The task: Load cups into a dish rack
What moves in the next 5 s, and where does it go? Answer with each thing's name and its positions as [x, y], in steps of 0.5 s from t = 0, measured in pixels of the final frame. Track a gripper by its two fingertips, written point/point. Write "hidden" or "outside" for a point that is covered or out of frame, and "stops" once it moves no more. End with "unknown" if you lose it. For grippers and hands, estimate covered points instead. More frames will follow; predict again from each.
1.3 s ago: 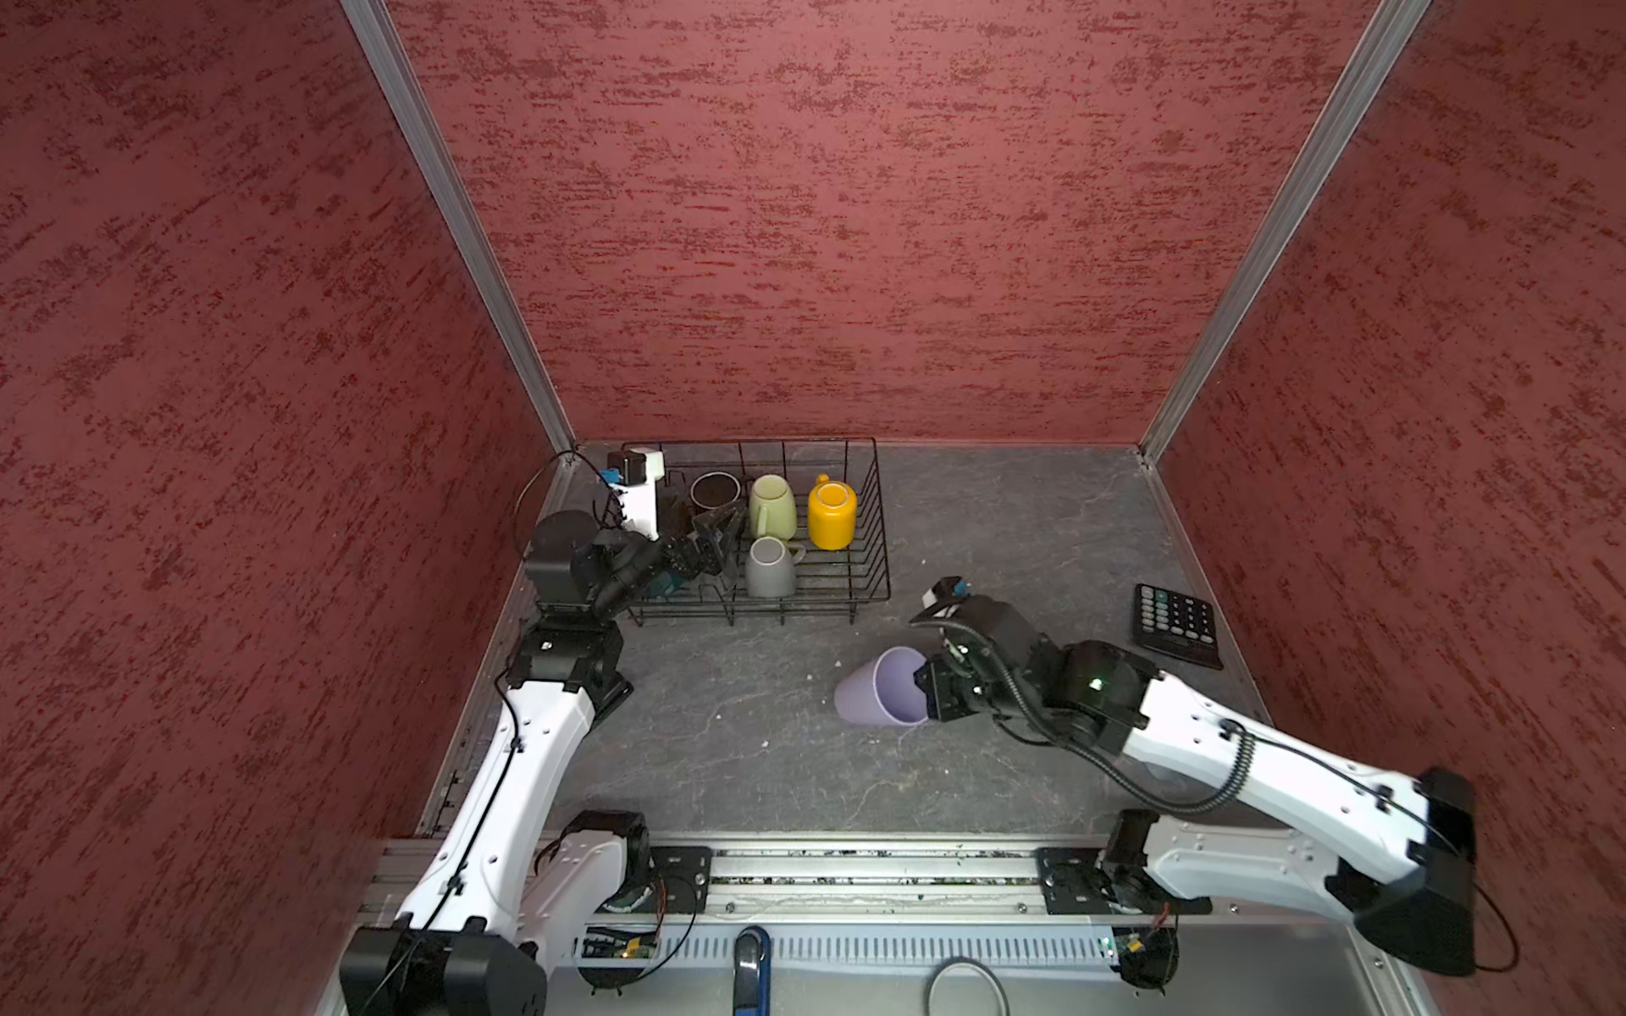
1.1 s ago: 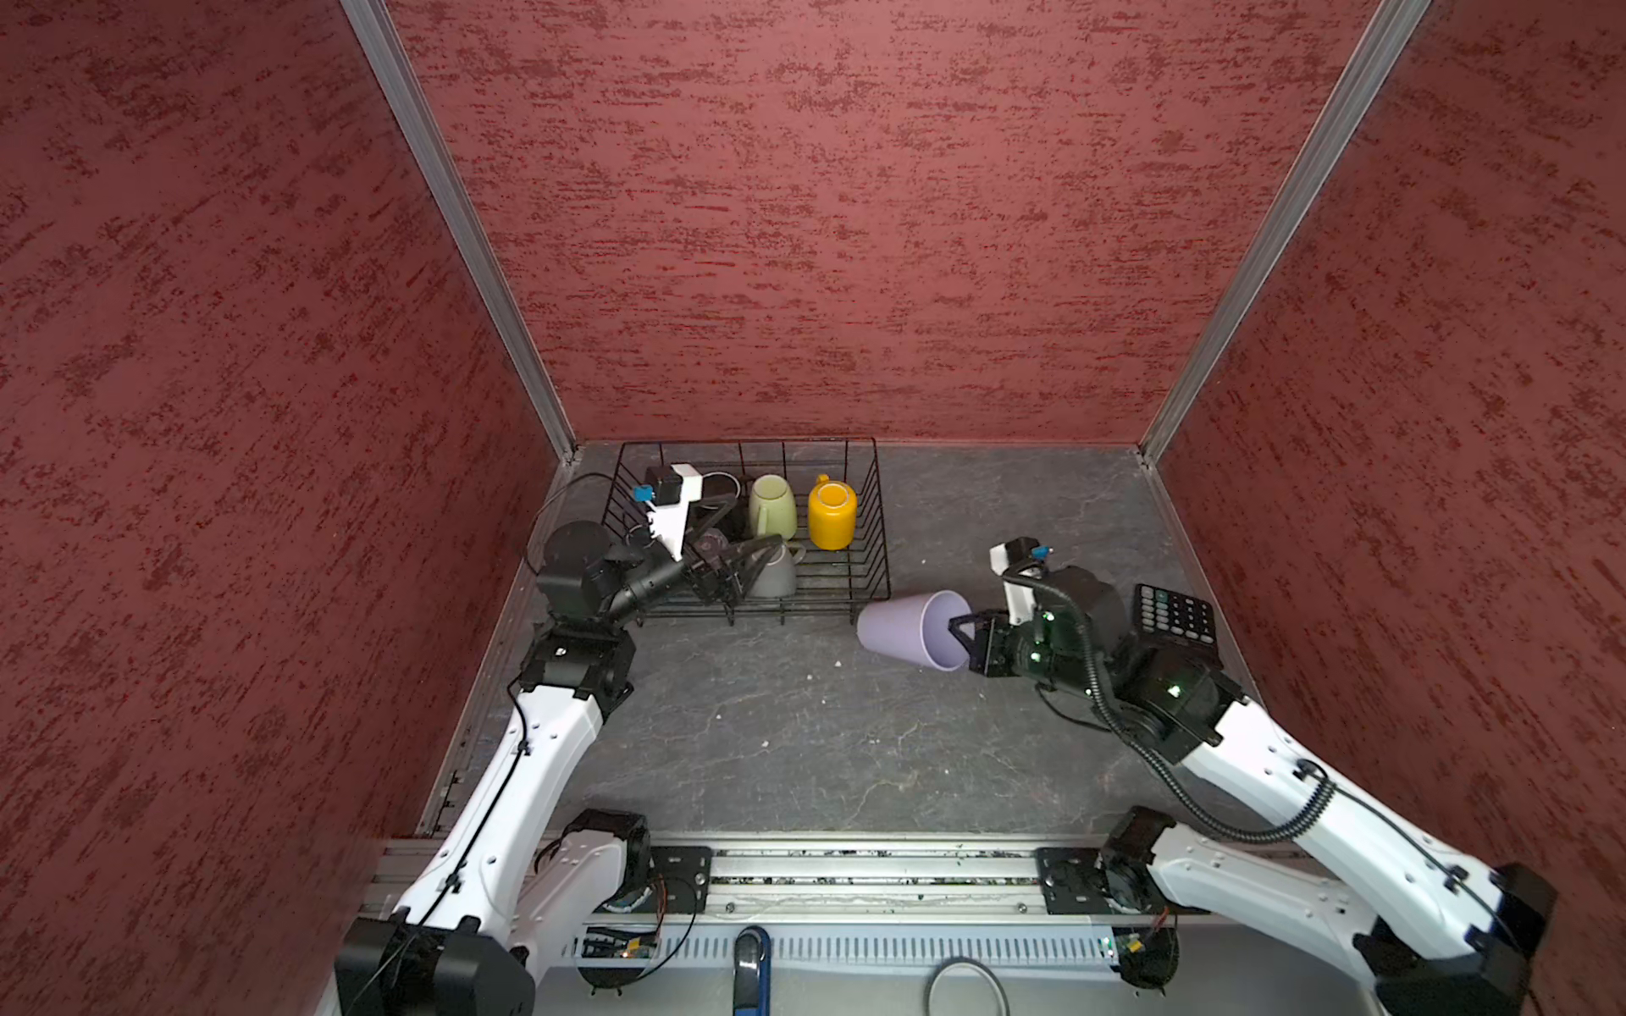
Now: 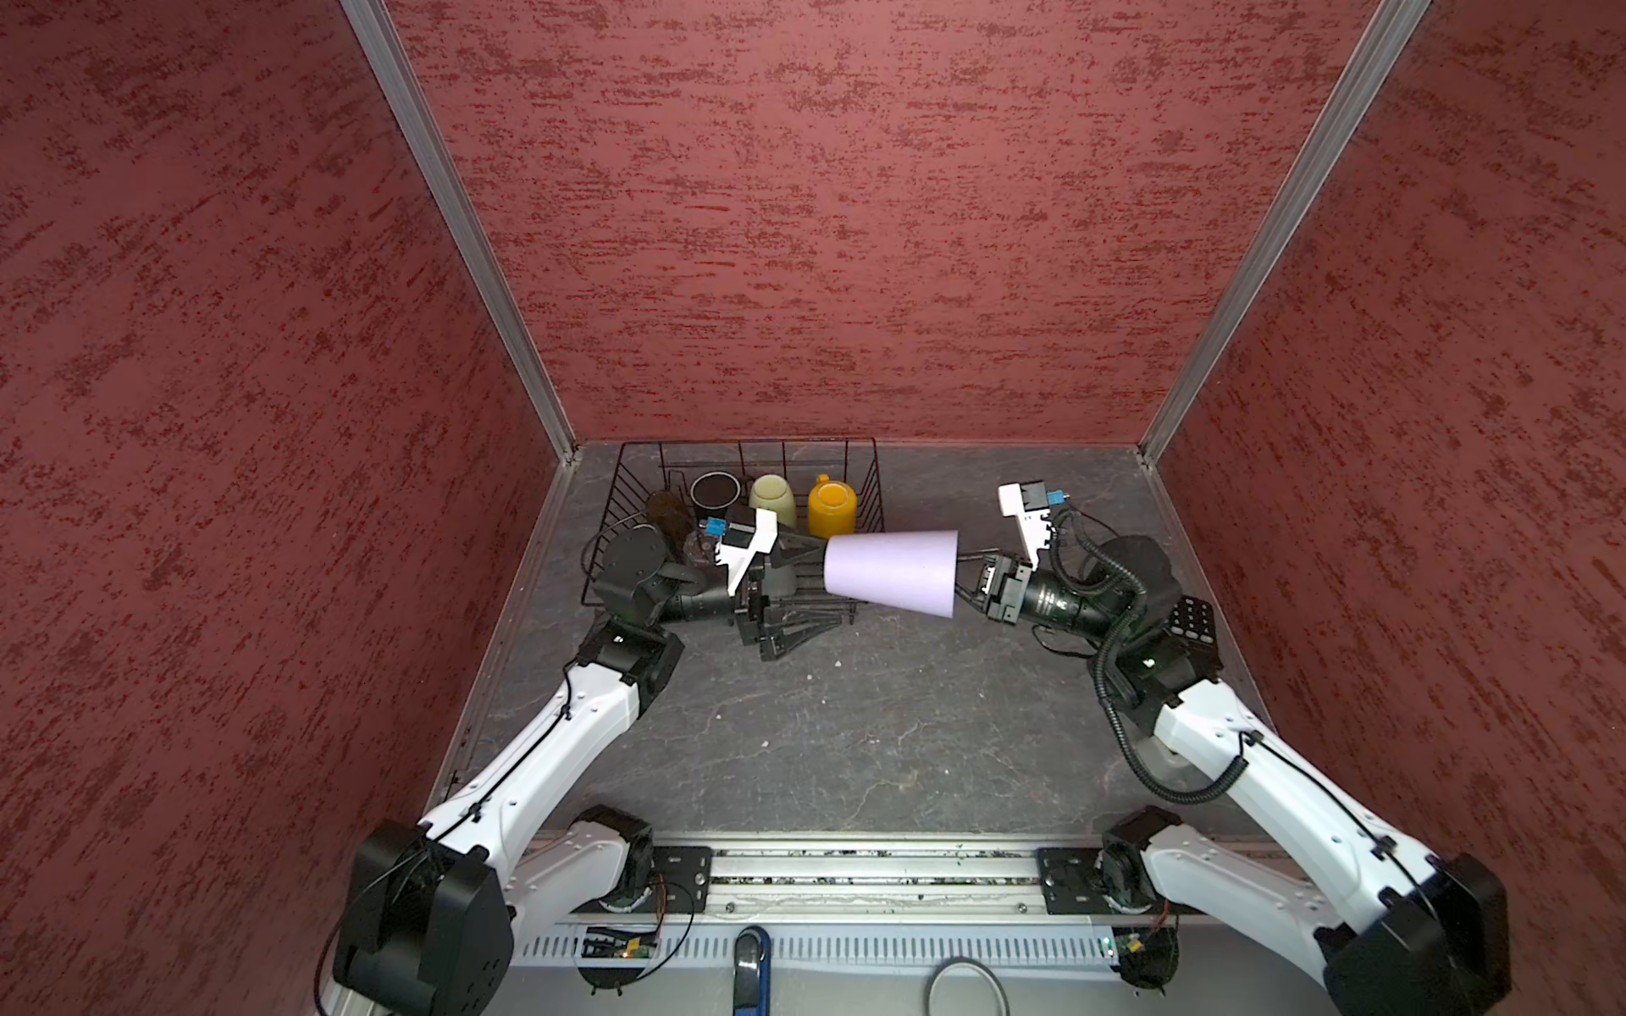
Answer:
lavender plastic cup: [894, 571] [871, 582] [859, 586] [848, 569] [838, 546] [828, 490] [833, 518] [836, 531] [835, 544] [830, 552] [828, 555]
robot's left gripper: [833, 547]/[839, 618] [849, 558]/[849, 627] [856, 567]/[853, 620] [857, 560]/[855, 611] [826, 526]/[836, 574] [796, 488]/[831, 500] [798, 509]/[841, 522] [807, 518]/[848, 536] [817, 529]/[855, 550] [813, 540]/[850, 562] [812, 545]/[848, 567]
robot's right gripper: [924, 564]/[924, 563] [892, 579]/[892, 579] [884, 580]/[884, 580] [885, 579]/[885, 577] [925, 557]/[951, 560] [950, 560]/[994, 567] [950, 564]/[994, 571] [952, 574]/[996, 582] stops

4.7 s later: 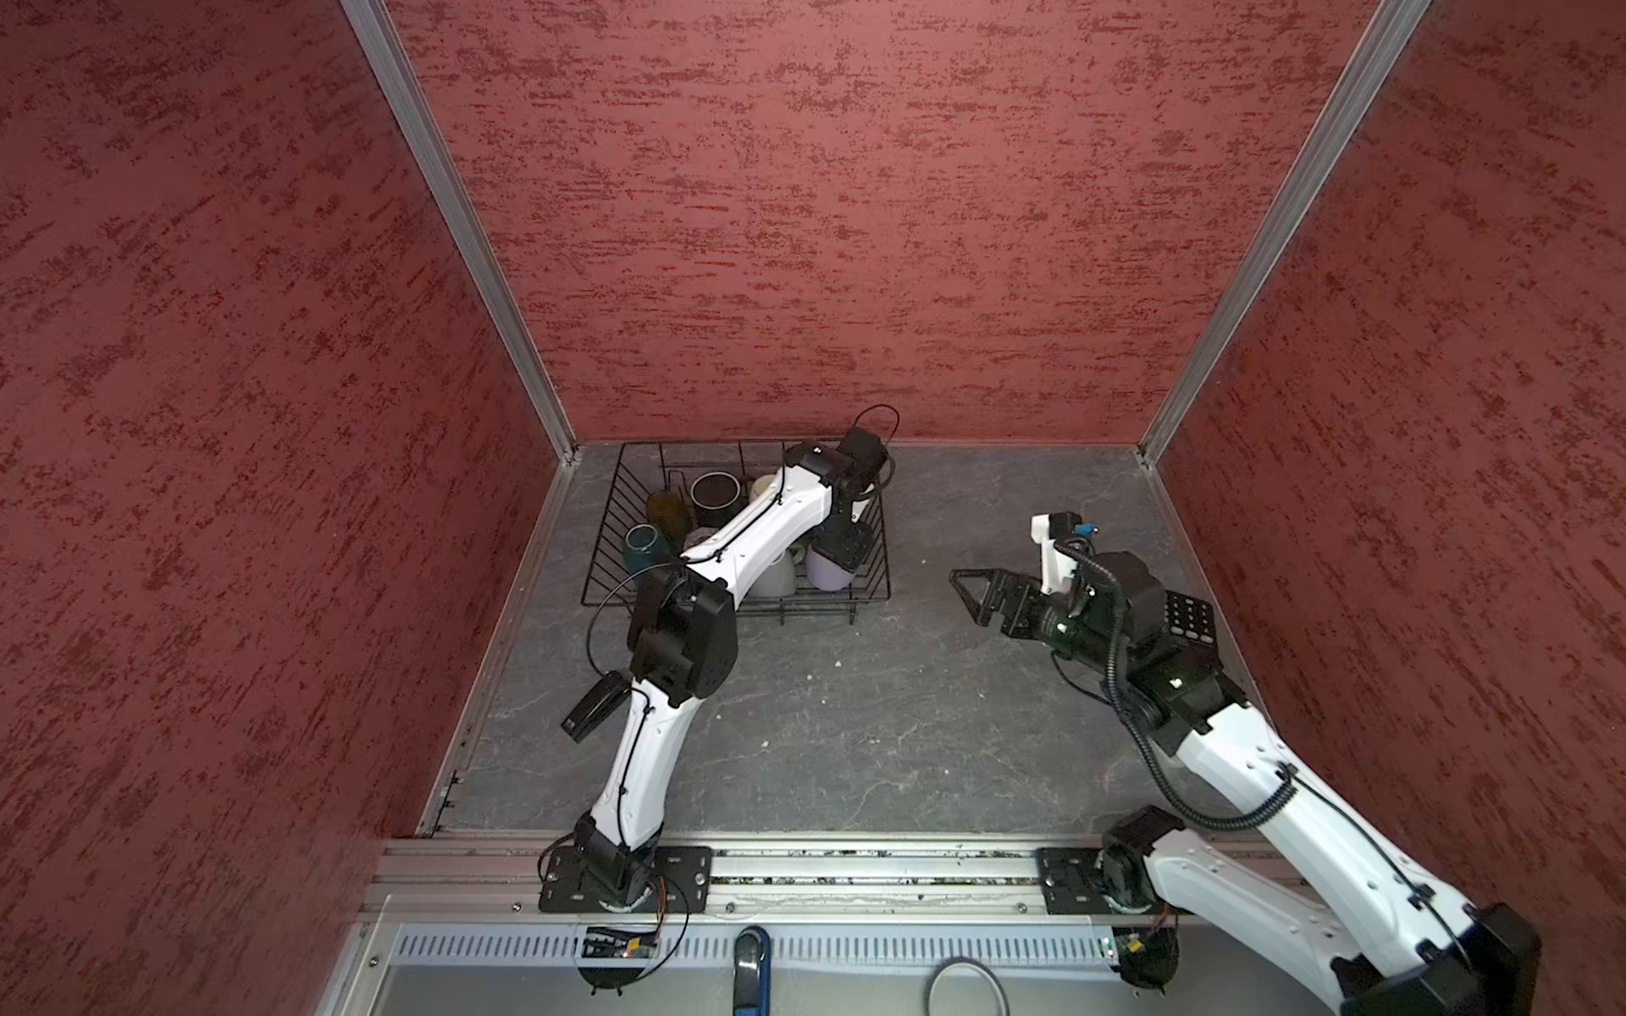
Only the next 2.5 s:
robot's left gripper: [813, 542]/[850, 564] [805, 541]/[854, 571] [801, 529]/[854, 559] [711, 510]/[778, 526] [624, 588]/[690, 581] [621, 558]/[685, 550]
robot's right gripper: [953, 575]/[997, 584] [953, 579]/[997, 588] [966, 567]/[1015, 574] [1029, 538]/[1090, 551] [1061, 572]/[1123, 586] [1063, 572]/[1124, 584]

